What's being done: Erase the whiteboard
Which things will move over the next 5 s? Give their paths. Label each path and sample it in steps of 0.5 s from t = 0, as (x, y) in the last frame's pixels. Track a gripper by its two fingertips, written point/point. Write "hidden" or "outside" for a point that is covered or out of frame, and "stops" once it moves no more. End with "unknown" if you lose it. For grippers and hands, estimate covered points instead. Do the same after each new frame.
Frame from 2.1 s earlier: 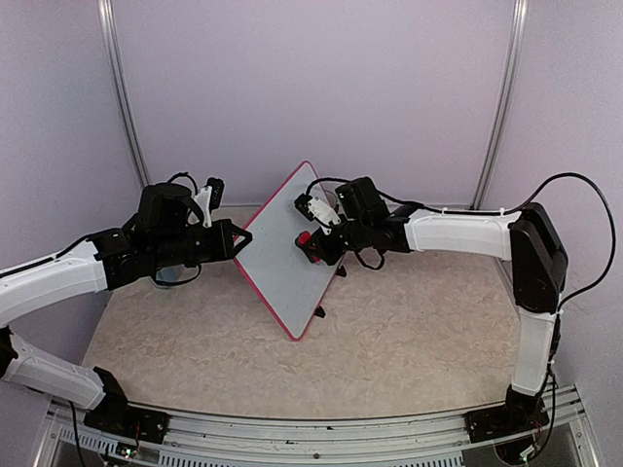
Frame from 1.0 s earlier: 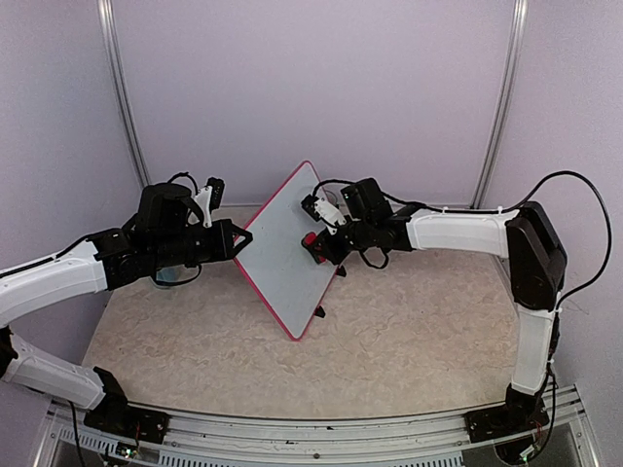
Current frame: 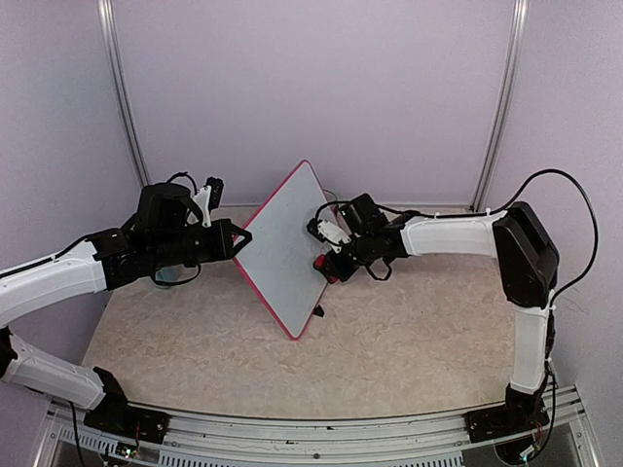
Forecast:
red and black eraser: (326, 269) (324, 265) (326, 272) (320, 263) (321, 267) (322, 267) (324, 268) (324, 269) (327, 280) (328, 282) (328, 274)
robot's left gripper: (249, 238)/(250, 237) (247, 239)/(248, 238) (245, 241)/(247, 241) (242, 245)/(243, 245) (241, 246)/(243, 246) (237, 249)/(238, 249) (236, 250)/(237, 250) (232, 253)/(233, 253) (232, 253)/(233, 253) (233, 239)/(247, 238) (230, 194)/(258, 192)
robot's right gripper: (322, 271)/(326, 267) (316, 260)/(321, 256) (322, 276)/(326, 272) (309, 249)/(313, 245) (323, 284)/(327, 280) (311, 253)/(315, 250) (326, 284)/(330, 281) (312, 248)/(316, 245) (325, 284)/(329, 280) (324, 283)/(327, 280) (323, 276)/(327, 273)

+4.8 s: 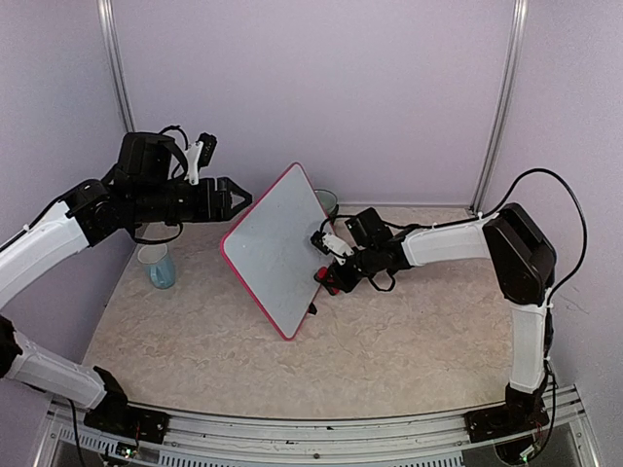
red and black eraser: (327, 281) (329, 263) (335, 252) (344, 245) (344, 242) (335, 242) (322, 256) (318, 272) (305, 277) (295, 281) (290, 280)
robot's left gripper: (225, 202)/(250, 199) (236, 207)/(263, 207) (253, 198)/(271, 197) (265, 205)/(270, 204) (270, 204)/(272, 204) (262, 213)/(263, 213) (262, 214)/(264, 214) (262, 212)/(264, 212) stops
robot's right gripper: (324, 282)/(327, 278) (324, 263)/(328, 259) (328, 258)/(332, 255) (344, 244)/(349, 241) (346, 239)/(351, 236) (339, 240)/(344, 237) (317, 257)/(321, 254) (318, 274)/(321, 271) (297, 277)/(300, 273) (294, 290)/(298, 286) (289, 284)/(293, 280)

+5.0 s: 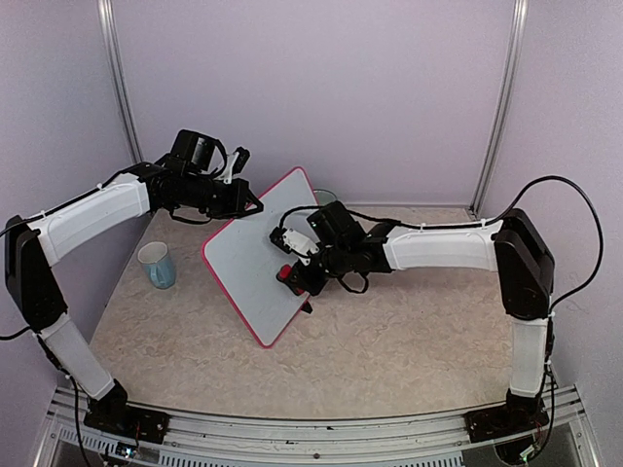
red and black eraser: (290, 280) (289, 286) (284, 280) (270, 261) (298, 289) (315, 259) (321, 279) (318, 270) (324, 276) (318, 254) (329, 277)
robot's right gripper: (287, 282)/(291, 278) (276, 269)/(280, 265) (284, 286)/(288, 281) (265, 266)/(269, 261) (290, 302)/(294, 298) (309, 254)/(313, 250) (323, 295)/(327, 292) (309, 252)/(313, 249) (326, 288)/(329, 284) (313, 253)/(317, 250) (327, 282)/(331, 279)

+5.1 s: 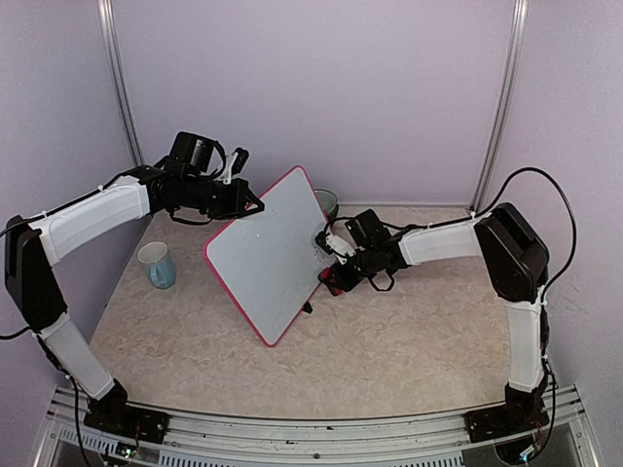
red and black eraser: (331, 281) (319, 245) (330, 269) (323, 246) (332, 268) (323, 248) (324, 260) (322, 260) (323, 248) (332, 258) (329, 244)
robot's right gripper: (327, 282)/(331, 279) (316, 246)/(320, 243) (328, 276)/(332, 273) (317, 242)/(321, 239) (330, 272)/(334, 270) (320, 249)/(324, 246) (320, 271)/(324, 268) (317, 258)/(321, 255) (326, 261)/(330, 258) (328, 257)/(332, 255) (327, 250)/(331, 247)

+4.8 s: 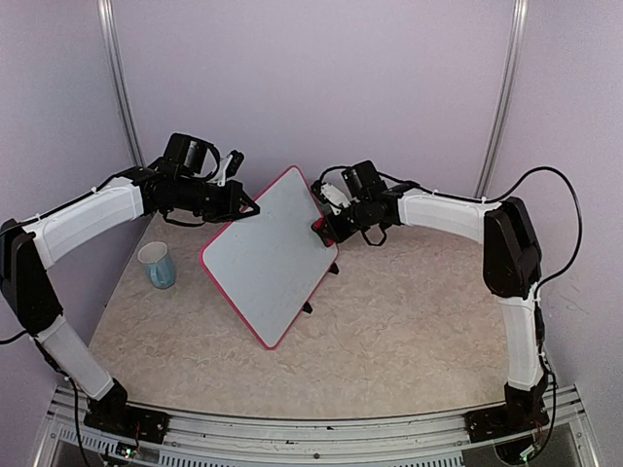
red and black eraser: (323, 232) (336, 259) (337, 260) (334, 260) (325, 259) (311, 261) (296, 273) (273, 296) (283, 293) (309, 272) (297, 277)
robot's right gripper: (320, 234)/(325, 231) (334, 265)/(338, 262) (328, 245)/(332, 242) (332, 262)/(336, 259) (324, 255)/(328, 252) (305, 264)/(309, 261) (292, 274)/(296, 271) (264, 300)/(268, 296) (281, 294)/(285, 290) (305, 270)/(310, 268) (297, 274)/(301, 271)

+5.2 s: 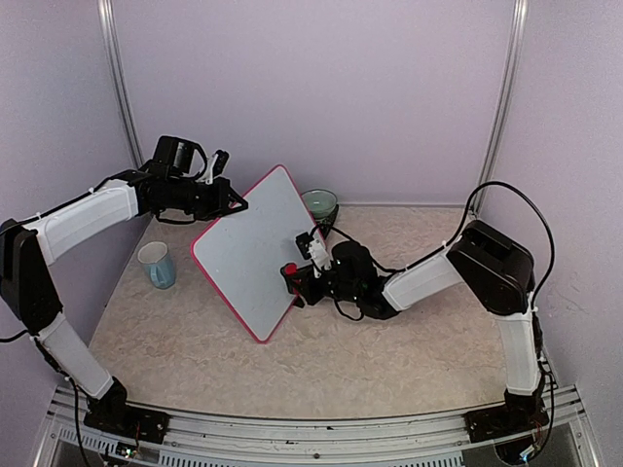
red and black eraser: (292, 278) (266, 296) (268, 294) (298, 268) (304, 267) (331, 268) (357, 283) (361, 298) stops
robot's left gripper: (246, 207)/(247, 207) (244, 207)/(245, 206) (245, 207)/(246, 206) (245, 207)/(246, 206) (245, 207)/(247, 206) (240, 211)/(252, 204) (231, 213)/(257, 200) (232, 192)/(262, 181) (231, 181)/(266, 172) (220, 188)/(255, 182) (208, 191)/(243, 185)
robot's right gripper: (287, 279)/(292, 276) (266, 293)/(270, 290) (277, 273)/(281, 270) (305, 251)/(310, 248) (293, 280)/(297, 277) (330, 252)/(335, 250) (354, 285)/(362, 283) (359, 300)/(369, 299) (354, 293)/(369, 291) (355, 251)/(379, 242) (327, 261)/(341, 245)

